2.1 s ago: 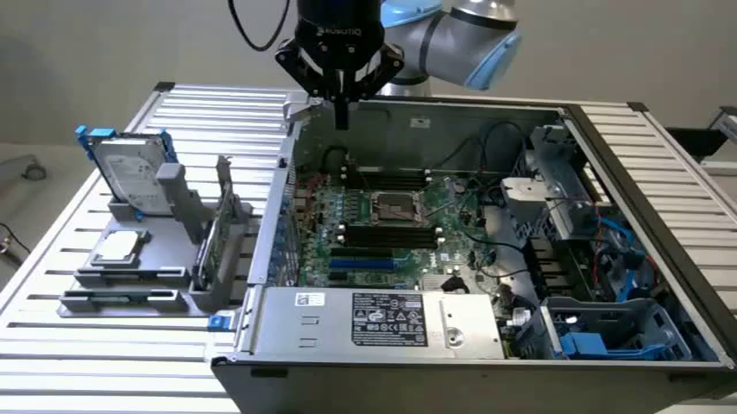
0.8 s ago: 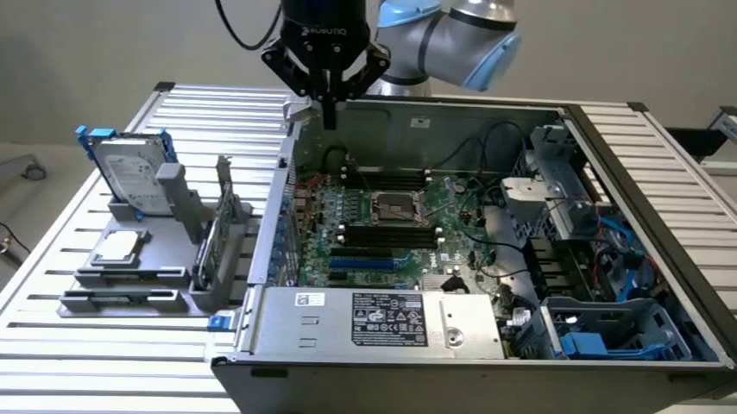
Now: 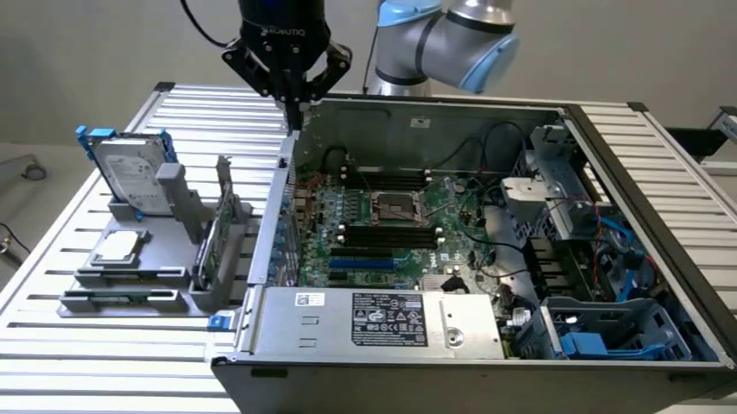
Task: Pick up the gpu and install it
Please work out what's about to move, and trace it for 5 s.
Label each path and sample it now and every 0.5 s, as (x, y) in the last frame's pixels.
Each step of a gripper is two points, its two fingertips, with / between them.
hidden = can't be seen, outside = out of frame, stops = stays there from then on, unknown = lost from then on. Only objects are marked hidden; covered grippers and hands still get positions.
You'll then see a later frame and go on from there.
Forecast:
gripper: (298, 125)/(298, 125) (276, 125)/(275, 125) (255, 126)/(255, 126) (236, 129)/(236, 129) (217, 133)/(217, 133) (207, 136)/(207, 136) (206, 139)/(206, 139) (202, 143)/(202, 143) stops

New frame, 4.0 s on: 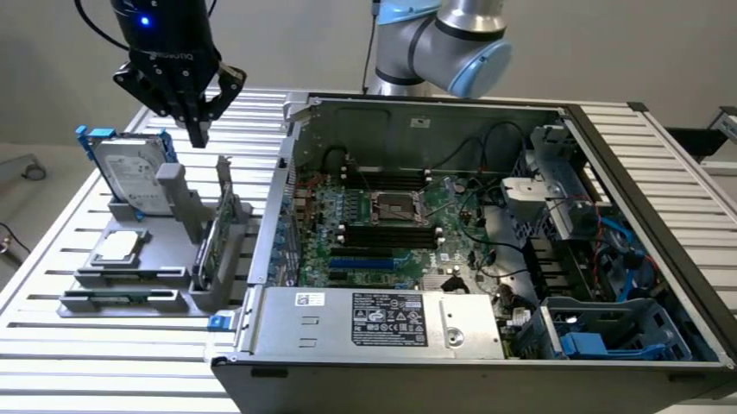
gripper: (201, 143)/(200, 143) (201, 144)/(200, 144) (201, 144)/(200, 144) (206, 145)/(194, 144) (212, 146)/(189, 145) (212, 154)/(190, 152) (213, 161)/(191, 160) (214, 168)/(192, 167) (215, 176)/(193, 175) (216, 184)/(194, 183) (217, 191)/(195, 191)

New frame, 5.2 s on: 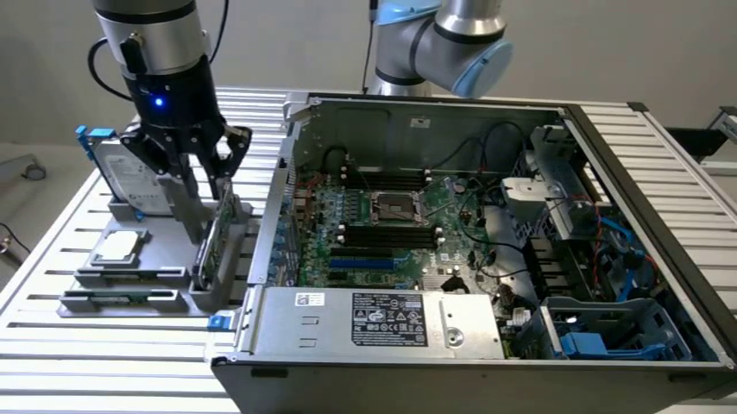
gripper: (217, 195)/(195, 194) (217, 202)/(196, 202) (217, 209)/(196, 209) (218, 215)/(196, 214) (219, 219)/(198, 219) (220, 224)/(200, 224) (222, 228)/(201, 228) (223, 231)/(202, 231) stops

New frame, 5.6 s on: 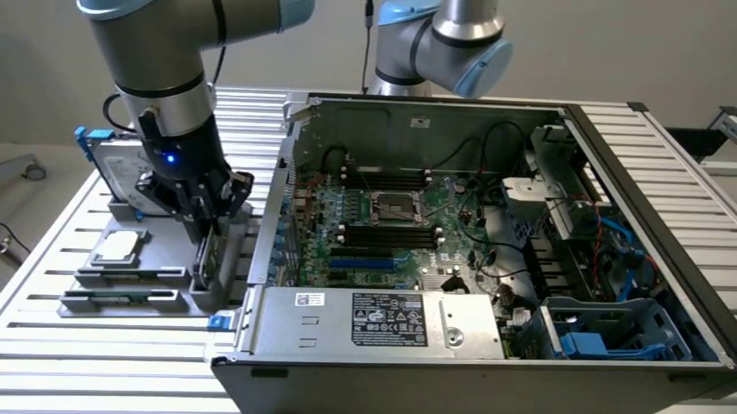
graphics card: (212, 237) (208, 228) (204, 219) (198, 207) (196, 194) (199, 183) (211, 169) (226, 154) (243, 140) (262, 130) (284, 128)
gripper: (219, 230)/(206, 230) (215, 220)/(202, 220) (210, 208)/(197, 208) (205, 196)/(191, 196) (199, 180)/(185, 179) (202, 165)/(187, 165) (216, 150)/(201, 149) (232, 133)/(217, 133) (250, 115)/(234, 114) (269, 101)/(253, 100) (291, 100)/(274, 99)

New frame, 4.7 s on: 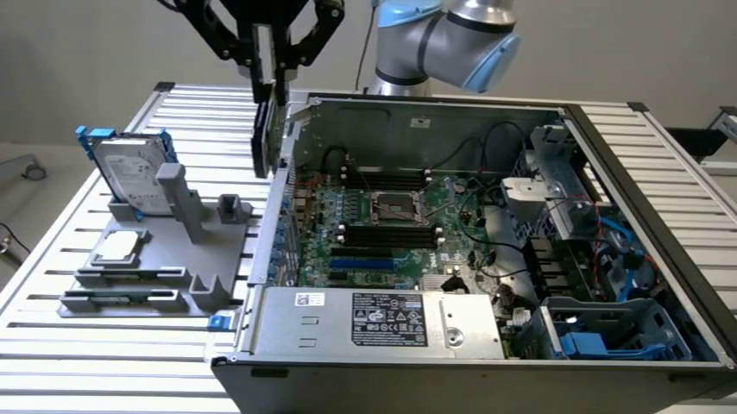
graphics card: (269, 127) (293, 129) (317, 131) (341, 133) (365, 135) (386, 138) (406, 143) (420, 151) stops
gripper: (278, 100)/(261, 99) (300, 100)/(283, 99) (323, 101)/(307, 100) (346, 102)/(330, 101) (369, 108)/(353, 107) (390, 115)/(375, 114) (411, 122)/(396, 121) (426, 129)/(411, 128) stops

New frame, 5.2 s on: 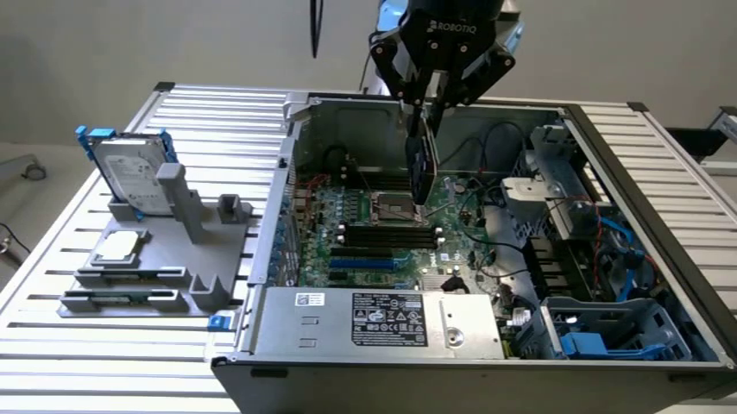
graphics card: (420, 152) (421, 155) (421, 158) (421, 161) (420, 164) (419, 166) (417, 168) (416, 170) (414, 173) (412, 175) (410, 178)
gripper: (426, 131)/(411, 130) (424, 132)/(410, 132) (423, 135)/(410, 135) (422, 138)/(409, 140) (421, 142)/(409, 145) (420, 146)/(408, 149) (419, 150)/(408, 154) (418, 154)/(408, 159) (417, 158)/(408, 163) (416, 162)/(408, 168) (415, 165)/(408, 172)

